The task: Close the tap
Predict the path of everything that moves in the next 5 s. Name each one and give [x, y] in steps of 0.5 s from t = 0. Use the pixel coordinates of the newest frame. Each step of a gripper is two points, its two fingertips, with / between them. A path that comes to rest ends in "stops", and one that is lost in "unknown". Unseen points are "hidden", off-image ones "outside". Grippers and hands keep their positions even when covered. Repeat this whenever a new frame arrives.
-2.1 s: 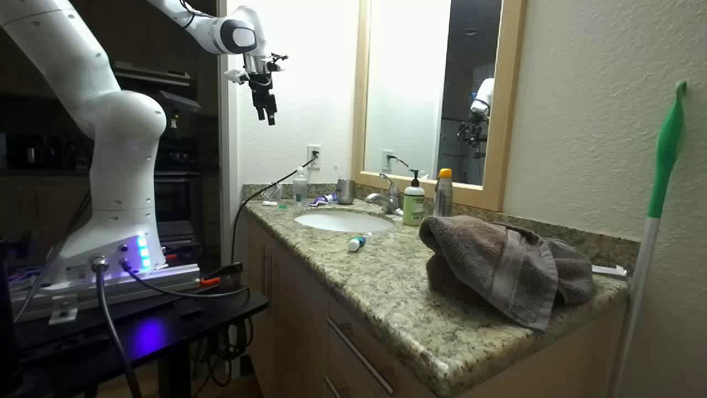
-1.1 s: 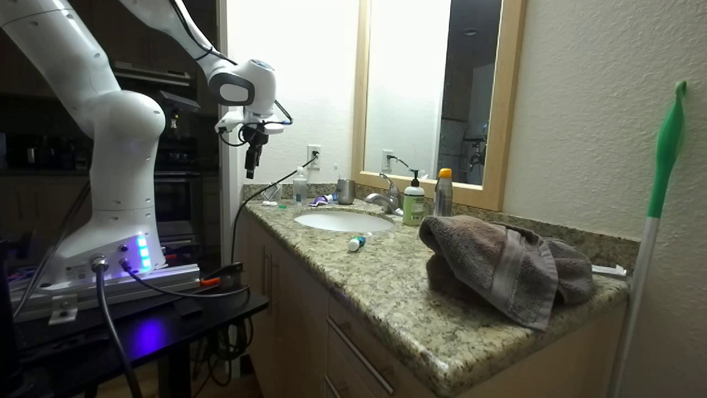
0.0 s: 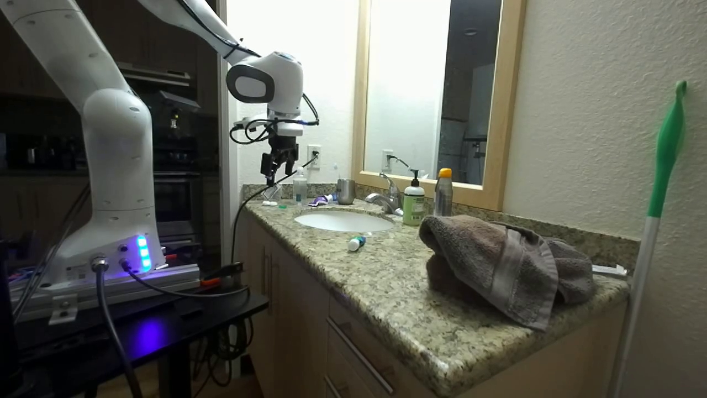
gripper: [272, 186]/[288, 176] [271, 178]/[297, 175] [269, 180]/[294, 177] [276, 179]/[301, 175] [312, 155]/[331, 146] [317, 162]/[337, 153] [337, 147]/[355, 136] [344, 150]/[362, 140] [357, 151]/[374, 140] [361, 150]/[377, 140] [366, 157]/[383, 148]

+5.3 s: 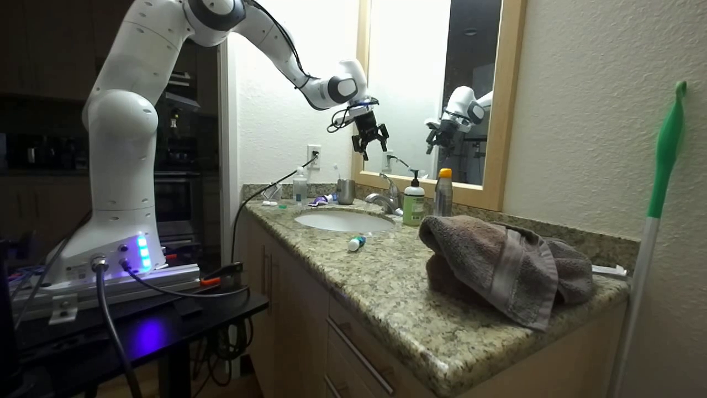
gripper: [368, 160]/[384, 151] [366, 168]/[383, 160] [365, 175]/[381, 167] [364, 178]/[381, 170] [366, 182]/[383, 175] [368, 176]/[384, 167] [367, 175]/[383, 166] [367, 183]/[384, 176] [361, 183]/[380, 181] [365, 181]/[384, 178] [374, 175]/[392, 168]

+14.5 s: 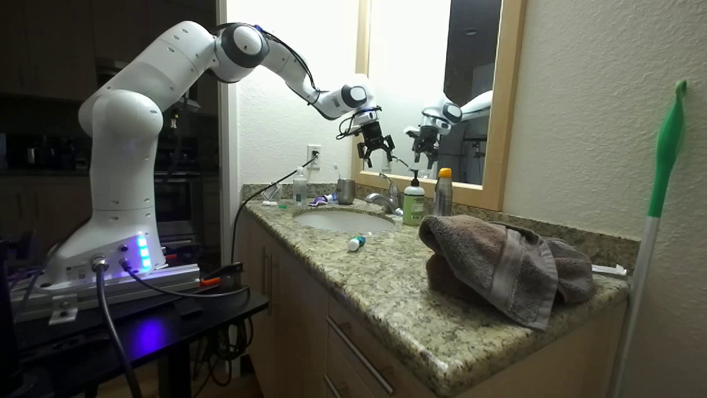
gripper: [372, 167]/[389, 161] [369, 173]/[388, 169] [365, 177]/[385, 175] [356, 180]/[376, 182] [362, 168]/[379, 164] [370, 163]/[386, 156] [369, 170]/[386, 165] [359, 174]/[378, 175] [358, 173]/[378, 174] [357, 152]/[376, 150] [361, 163]/[381, 162]

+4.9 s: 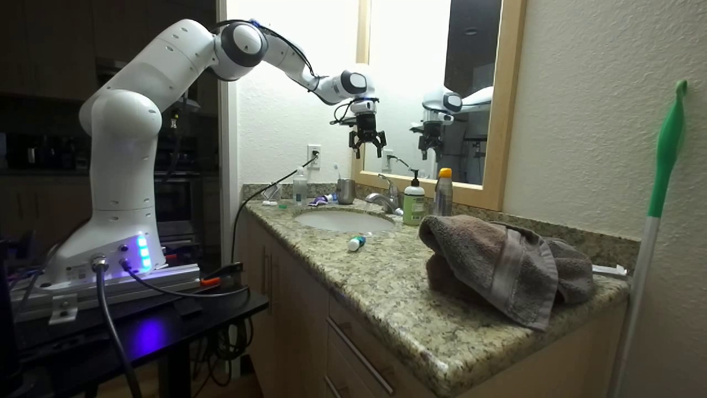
gripper: [359, 159]/[378, 157] [367, 172]/[386, 171] [362, 174]/[382, 175] [363, 174]/[382, 175] [362, 174]/[381, 174] [362, 174]/[381, 175] [363, 175]/[383, 175] [367, 178]/[386, 178] [371, 177]/[391, 175] [365, 180]/[385, 180] [375, 176]/[394, 172]

